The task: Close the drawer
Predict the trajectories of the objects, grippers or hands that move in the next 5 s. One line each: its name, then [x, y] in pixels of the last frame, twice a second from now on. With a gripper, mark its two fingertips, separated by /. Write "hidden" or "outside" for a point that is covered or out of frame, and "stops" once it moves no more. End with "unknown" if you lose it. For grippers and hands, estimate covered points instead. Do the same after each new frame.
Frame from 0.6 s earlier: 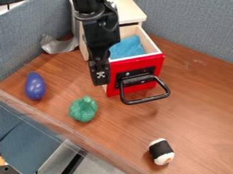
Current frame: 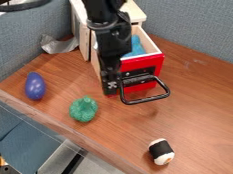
red-fronted wooden drawer: [127, 62] [127, 62] [127, 62] [127, 62] [127, 62] [127, 62] [127, 62] [126, 60] [124, 57] [121, 52] [118, 48]
black robot gripper: [110, 94]/[108, 80] [126, 102]/[119, 84] [142, 111]/[130, 89] [158, 120]/[143, 94] [174, 131]/[159, 105] [171, 139]/[157, 112] [165, 138]/[151, 112] [164, 131]/[151, 107] [163, 124]/[150, 101] [154, 116]/[141, 95] [145, 109]/[132, 89]

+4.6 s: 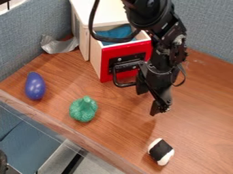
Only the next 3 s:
red-fronted wooden drawer: [120, 51] [117, 47] [114, 43] [111, 39] [109, 37] [108, 35] [108, 35]
black robot gripper: [153, 115]/[139, 94] [143, 107]/[130, 87] [134, 100]/[120, 81] [125, 92]/[111, 75] [123, 87]/[108, 70] [122, 83]/[107, 66] [122, 83]/[107, 66]

